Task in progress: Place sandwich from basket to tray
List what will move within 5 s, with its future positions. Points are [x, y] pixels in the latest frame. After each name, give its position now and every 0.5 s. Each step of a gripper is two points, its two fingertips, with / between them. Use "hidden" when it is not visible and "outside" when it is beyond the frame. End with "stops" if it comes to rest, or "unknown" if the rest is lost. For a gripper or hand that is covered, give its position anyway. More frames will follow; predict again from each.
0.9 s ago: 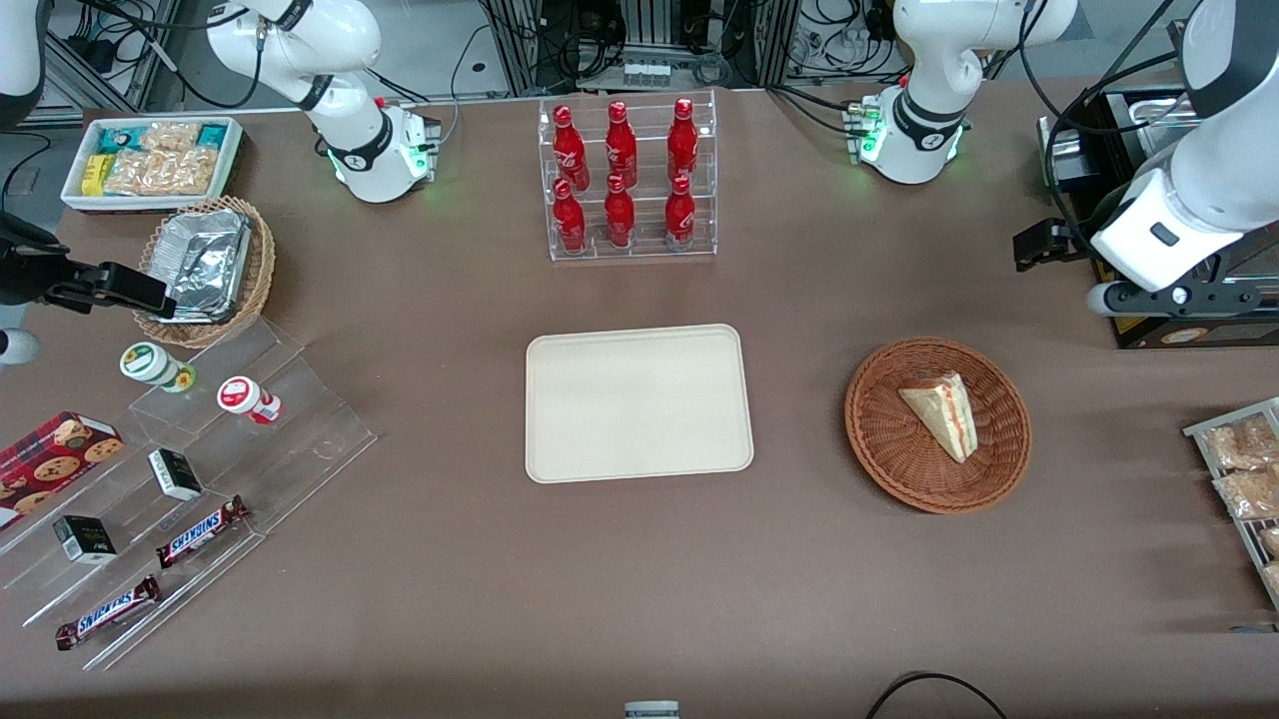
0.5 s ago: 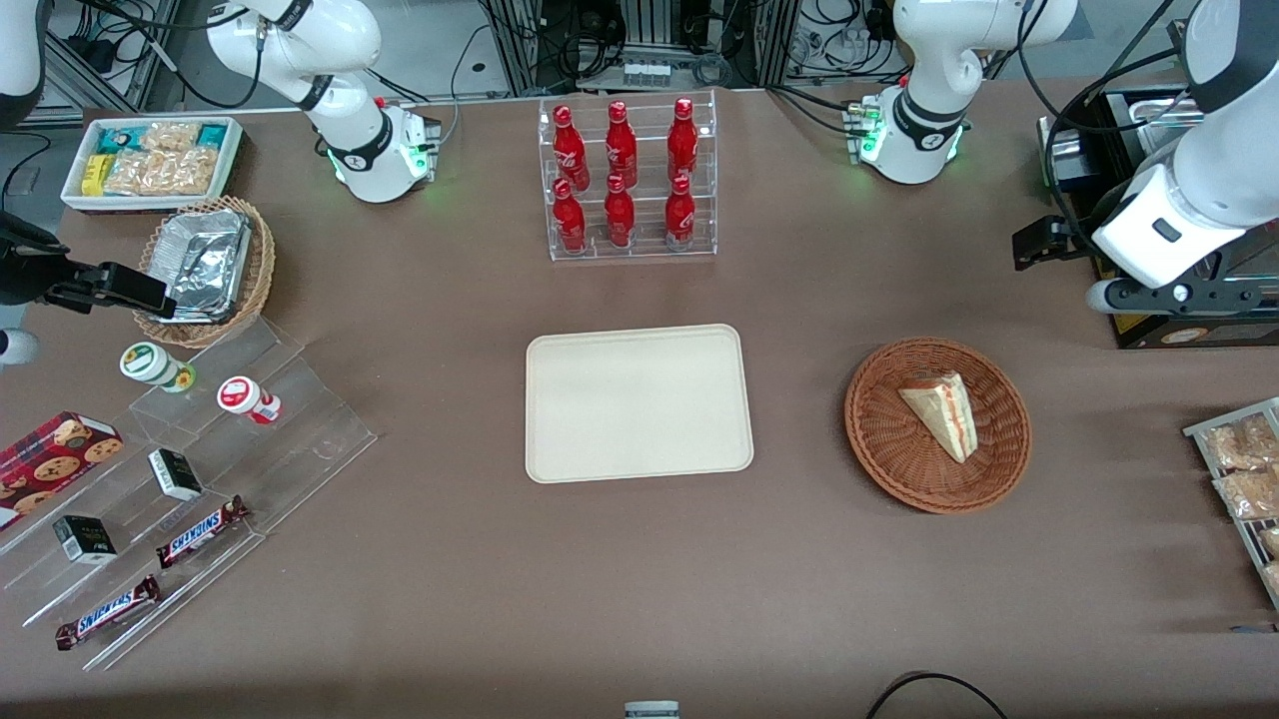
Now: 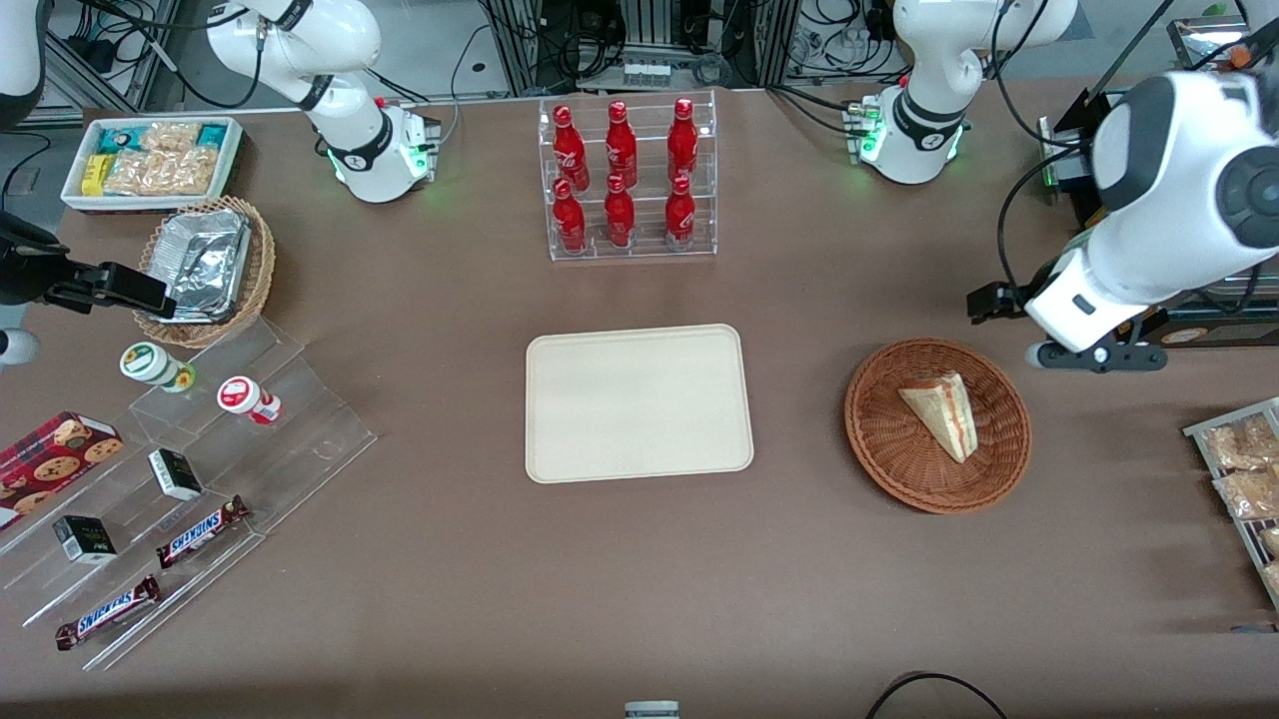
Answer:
triangular sandwich: [943, 413] [943, 413] [943, 413] [943, 413] [943, 413] [943, 413] [937, 408] [904, 405] [810, 419] [750, 415] [690, 411]
gripper: [975, 319]/[1045, 320] [946, 356]/[1008, 357] [956, 371]/[1015, 365] [949, 396]/[993, 367] [935, 410]/[973, 377] [926, 414]/[962, 383] [933, 395]/[949, 383] [908, 380]/[918, 377] [811, 388]/[822, 386] [712, 388]/[722, 386] [642, 385]/[651, 383]

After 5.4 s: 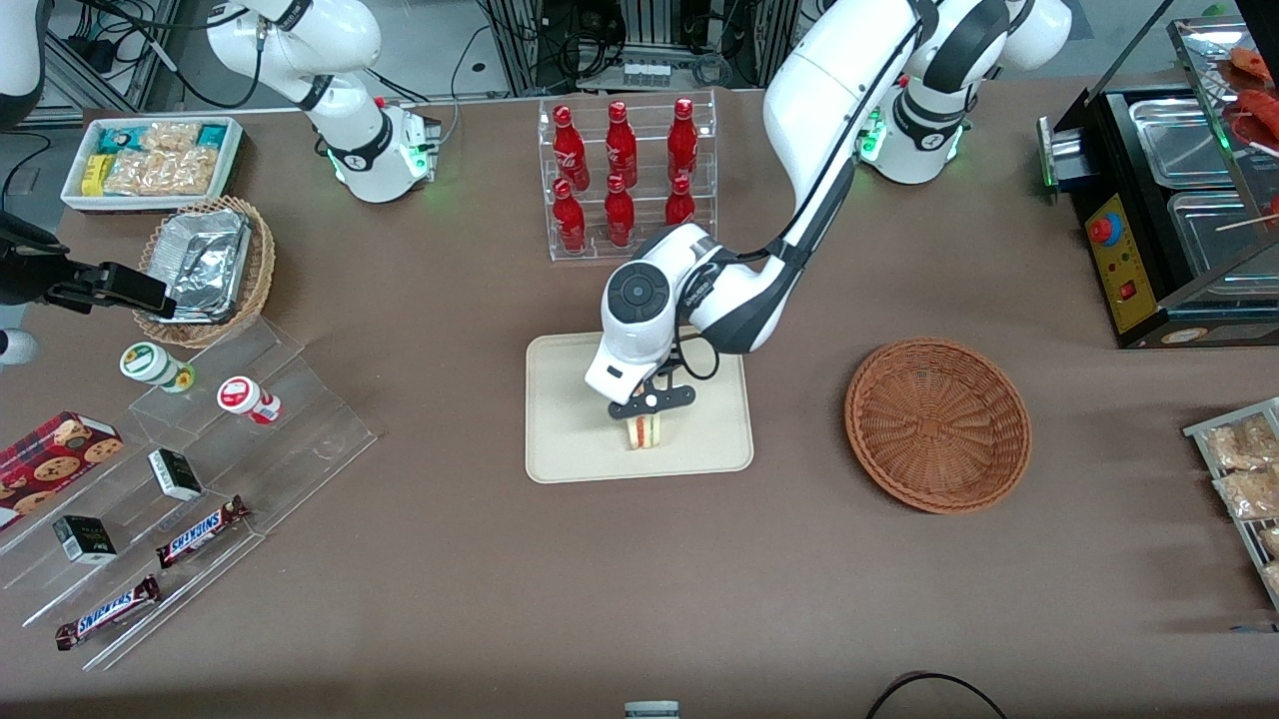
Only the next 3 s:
gripper: [635, 383]/[645, 381] [632, 386]/[651, 380] [611, 391]/[663, 376] [630, 377]/[688, 360] [727, 383]/[791, 374] [855, 359]/[923, 361] [994, 299]/[1068, 307]

